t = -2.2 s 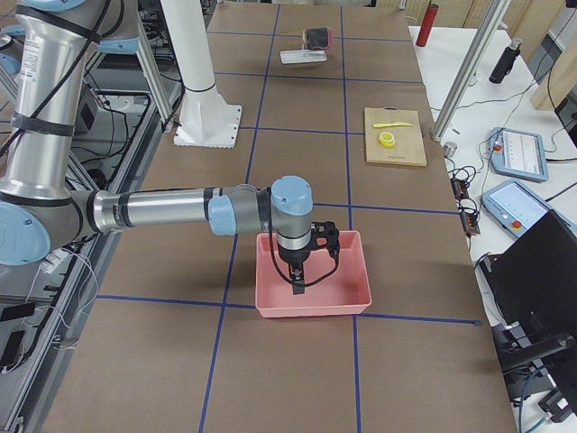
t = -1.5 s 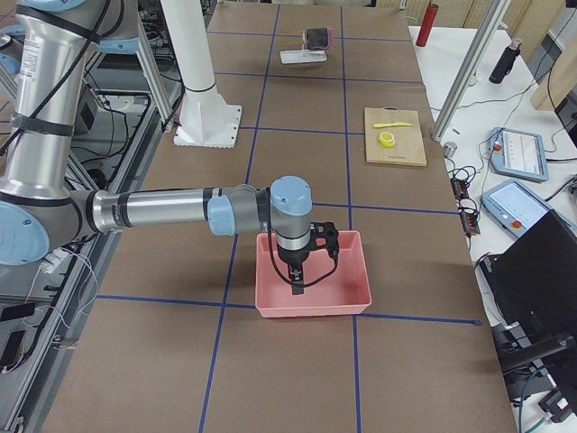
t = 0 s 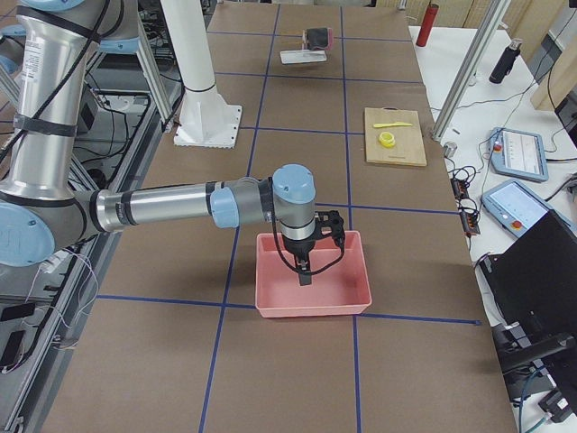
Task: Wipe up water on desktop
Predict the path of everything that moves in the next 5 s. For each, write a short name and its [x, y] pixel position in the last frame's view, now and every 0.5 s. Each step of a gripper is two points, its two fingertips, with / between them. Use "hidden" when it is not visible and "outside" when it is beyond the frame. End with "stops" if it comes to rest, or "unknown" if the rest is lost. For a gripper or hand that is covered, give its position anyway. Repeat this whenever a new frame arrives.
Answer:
dark grey cloth: [317, 39] [317, 39] [317, 39] [317, 39] [317, 39] [317, 39] [319, 38] [321, 37] [326, 36] [334, 36] [343, 37]
robot's left gripper: outside outside [338, 0]/[334, 7] [325, 19]/[322, 24] [321, 27]/[317, 31] [320, 31]/[318, 32] [319, 31]/[319, 31] [321, 31]/[321, 31] [327, 24]/[326, 25] [341, 18]/[341, 18] [351, 19]/[351, 19]
robot's right gripper: [301, 252]/[307, 280] [307, 247]/[312, 275] [308, 248]/[313, 276] [307, 251]/[312, 280] [307, 252]/[311, 281] [307, 253]/[311, 282] [307, 254]/[311, 283] [307, 254]/[311, 283] [307, 254]/[311, 283] [313, 247]/[319, 275] [327, 227]/[335, 253]

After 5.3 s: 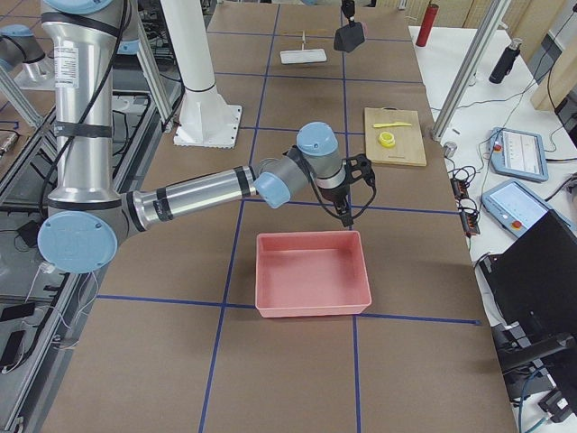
dark grey cloth: [349, 37] [343, 63] [335, 74] [327, 83] [323, 85] [321, 86] [319, 86] [317, 87] [316, 87] [315, 87] [312, 91]
robot's left gripper: [351, 27]/[352, 27] [347, 51]/[347, 51] [336, 69]/[336, 69] [326, 75]/[326, 75] [325, 75]/[326, 75] [325, 74]/[325, 74] [323, 74]/[323, 74] [316, 77]/[316, 77] stops
robot's right gripper: [338, 202]/[348, 226] [346, 152]/[361, 170] [338, 118]/[352, 132] [326, 101]/[340, 112] [312, 97]/[326, 106] [306, 97]/[319, 104] [309, 98]/[320, 104] [310, 98]/[321, 103] [312, 99]/[321, 103] [316, 100]/[319, 101] [318, 100]/[318, 100]

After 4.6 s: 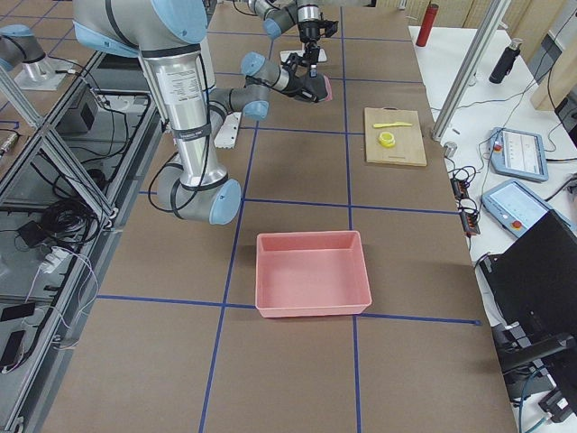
dark grey cloth: [315, 88] [311, 93] [313, 102] [319, 114] [323, 137] [327, 166] [323, 181] [315, 189] [311, 175] [308, 161] [305, 147]
robot's left gripper: [313, 78]/[313, 77] [313, 78]/[313, 78] [321, 74]/[323, 72] [343, 53]/[342, 55] [354, 23]/[349, 32] outside/[346, 4] outside stops
robot's right gripper: [316, 100]/[319, 101] [318, 100]/[319, 100] [322, 98]/[323, 98] [329, 101]/[330, 102] [335, 128]/[336, 128] [338, 163]/[339, 163] [325, 184]/[326, 184] [309, 183]/[309, 183] [304, 143]/[304, 144] [304, 122]/[304, 122] [289, 149]/[289, 150]

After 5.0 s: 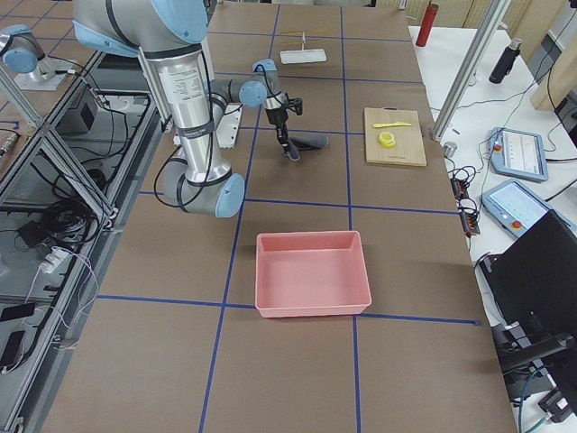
dark grey cloth: [305, 145] [287, 160] [270, 176] [274, 165] [279, 151] [280, 139] [280, 128] [284, 148] [284, 158] stops
robot's right gripper: [286, 151]/[286, 152] [260, 172]/[260, 172] [249, 180]/[249, 180] [267, 151]/[267, 151] [275, 132]/[275, 132] [269, 112]/[269, 113] [265, 124]/[265, 125] [271, 156]/[271, 157] [257, 195]/[257, 195] [262, 183]/[262, 183] [267, 145]/[266, 145]

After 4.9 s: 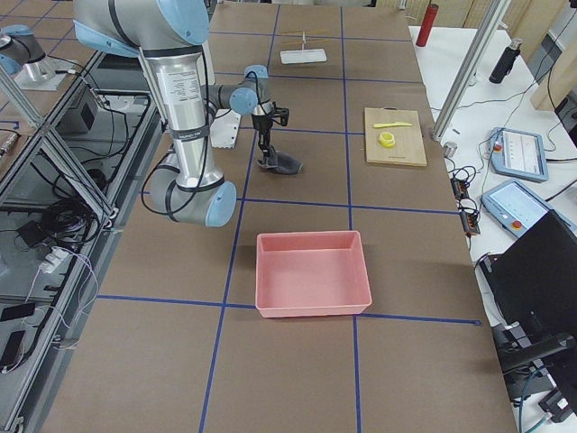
dark grey cloth: [280, 163] [289, 155] [298, 147] [307, 139] [312, 165] [312, 198] [297, 242] [287, 273] [288, 276] [289, 280] [289, 283]
robot's right gripper: [267, 151]/[267, 152] [269, 124]/[269, 125] [276, 110]/[276, 111] [298, 122]/[298, 122] [309, 167]/[309, 167] [292, 218]/[292, 219] [273, 259]/[273, 260] [275, 260]/[275, 260] [279, 254]/[279, 256] [278, 244]/[286, 267] [276, 262]/[283, 290]

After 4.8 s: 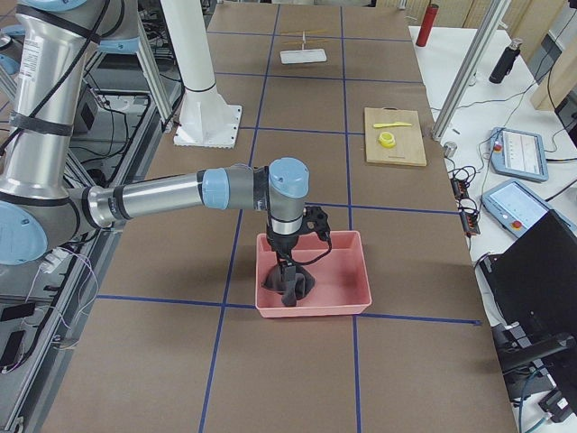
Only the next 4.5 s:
robot's right gripper: [276, 250]/[285, 277] [278, 270]/[285, 299] [294, 284]/[301, 314] [298, 277]/[302, 308] [291, 280]/[294, 311] stops

